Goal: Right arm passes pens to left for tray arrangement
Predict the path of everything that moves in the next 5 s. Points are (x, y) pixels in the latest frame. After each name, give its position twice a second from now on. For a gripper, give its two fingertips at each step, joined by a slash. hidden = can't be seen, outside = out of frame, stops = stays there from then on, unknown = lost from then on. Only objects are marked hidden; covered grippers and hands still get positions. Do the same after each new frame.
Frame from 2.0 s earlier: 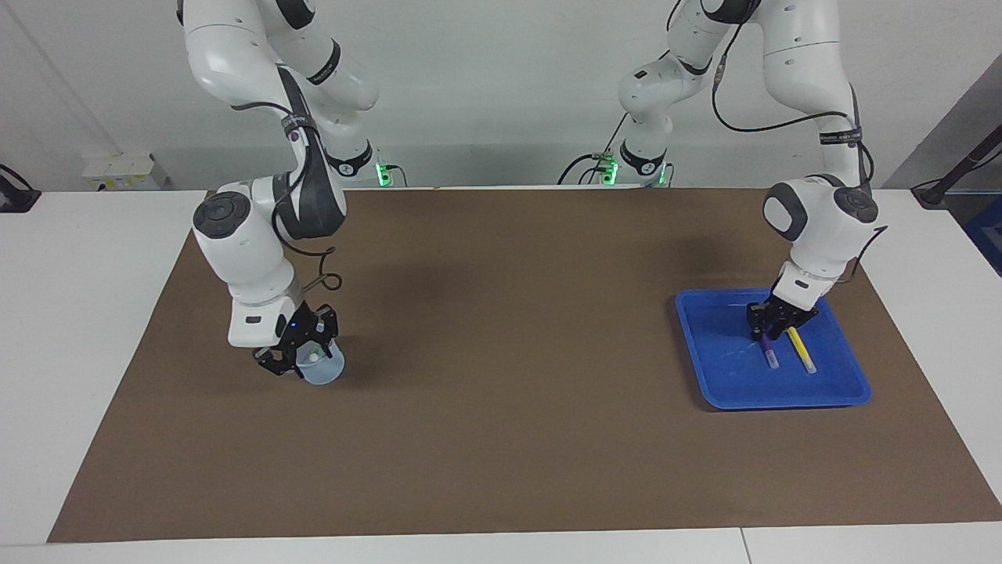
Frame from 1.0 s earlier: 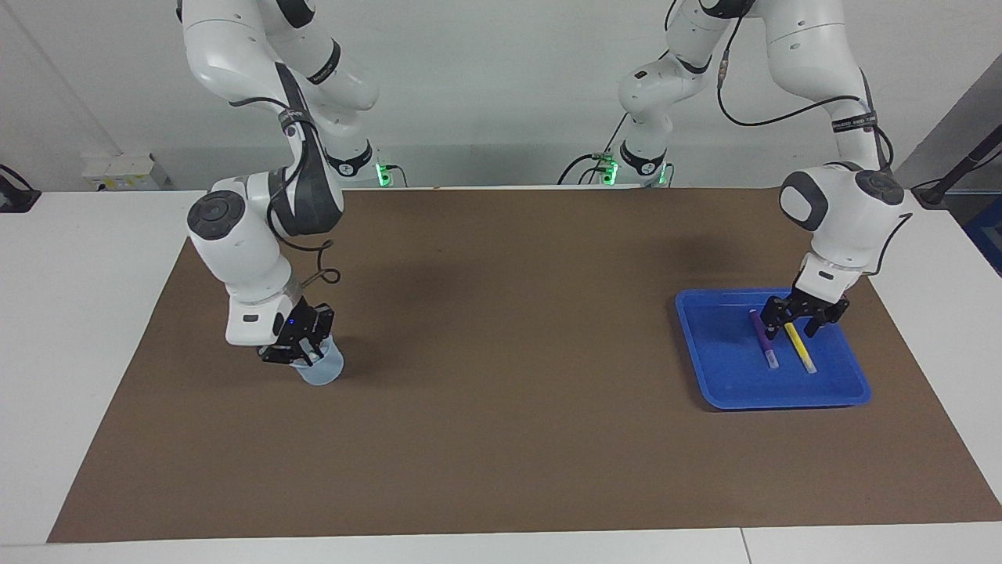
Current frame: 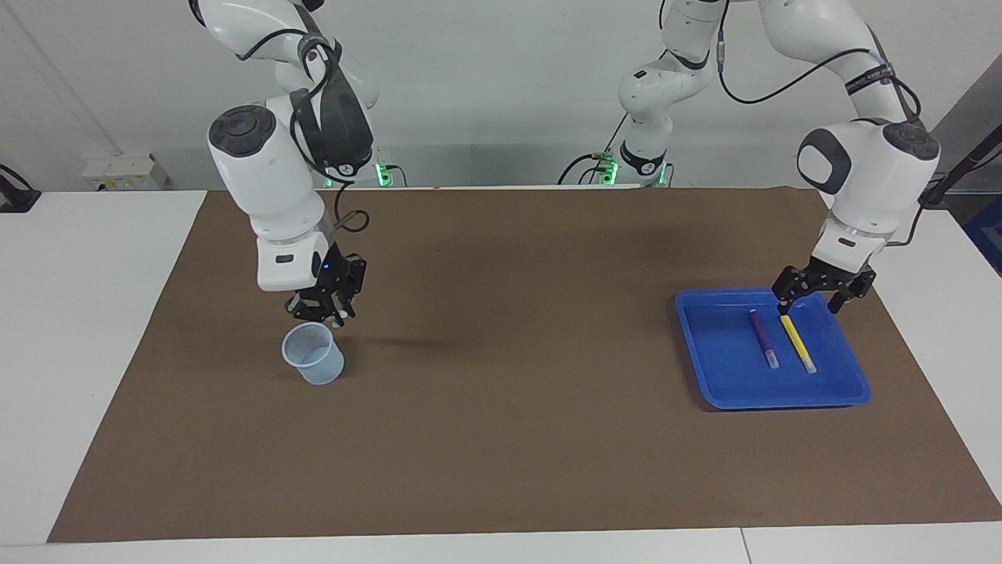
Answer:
green pen: (332, 315) (404, 272) (492, 230) (538, 211) (587, 198) (616, 192) stops
robot's left gripper: (786, 300)/(835, 299) (766, 253)/(820, 251) (734, 256)/(770, 246) (701, 248)/(721, 228) (685, 246)/(683, 216) (677, 245)/(663, 207) (662, 226)/(649, 185) (640, 221)/(627, 177) (618, 213)/(610, 180) (627, 213)/(617, 180) (622, 206)/(620, 195)
robot's right gripper: (354, 315)/(362, 308) (416, 278)/(425, 272) (492, 239)/(502, 234) (534, 222)/(544, 219) (576, 204)/(586, 202) (603, 196)/(613, 194) stops

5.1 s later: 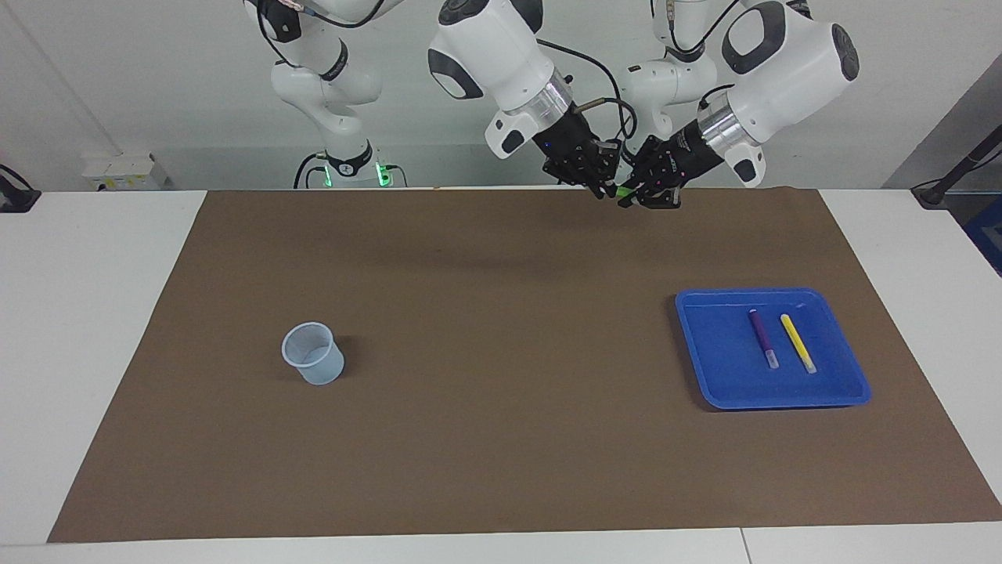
green pen: (623, 193) (624, 193) (629, 195) (634, 198) (652, 229) (677, 270) (707, 297) (719, 312) (737, 333) (736, 338) (728, 342)
robot's left gripper: (622, 206)/(620, 195) (623, 206)/(621, 197) (622, 205)/(622, 198) (624, 207)/(626, 203) (642, 238)/(647, 236) (670, 285)/(676, 283) (710, 309)/(717, 308) (710, 323)/(718, 322) (737, 345)/(744, 344) (731, 349)/(739, 348) (724, 353)/(731, 352)
robot's right gripper: (605, 195)/(614, 194) (602, 195)/(616, 193) (570, 199)/(617, 191) (492, 224)/(542, 208) (433, 249)/(483, 230) (379, 267)/(430, 249) (357, 274)/(409, 254) (320, 273)/(375, 259) (295, 238)/(351, 225) (286, 224)/(343, 212) (282, 200)/(340, 188)

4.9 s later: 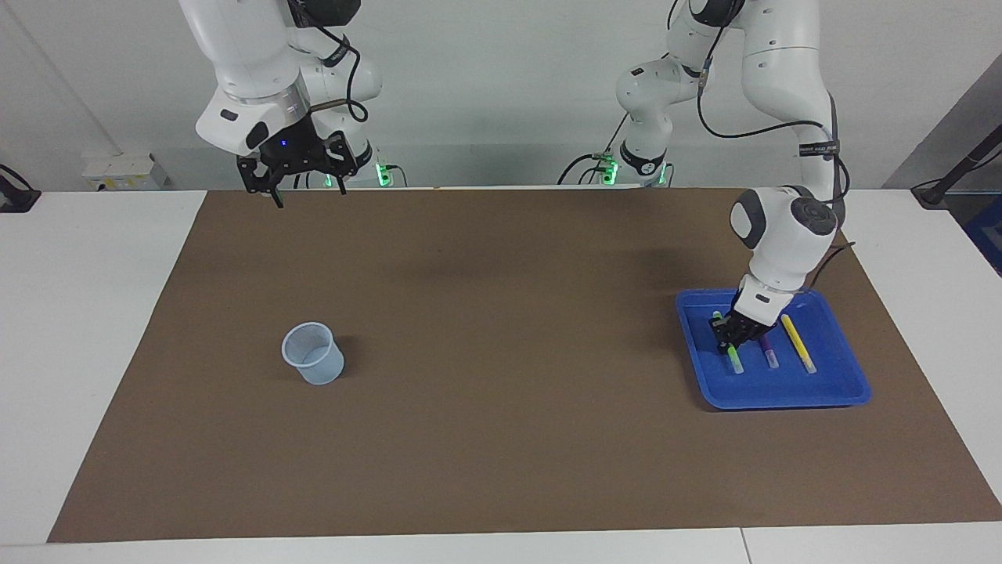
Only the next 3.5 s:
robot's left gripper: (724, 353)/(731, 352) (724, 353)/(731, 352) (723, 353)/(732, 352) (725, 353)/(735, 352) (735, 343)/(776, 337) (737, 304)/(785, 300) (742, 247)/(795, 243) (760, 205)/(814, 199)
robot's right gripper: (283, 203)/(341, 191) (269, 207)/(327, 197) (266, 215)/(322, 206) (269, 213)/(325, 204) (270, 212)/(326, 202) (266, 211)/(321, 201) (251, 210)/(308, 202) (252, 210)/(308, 202)

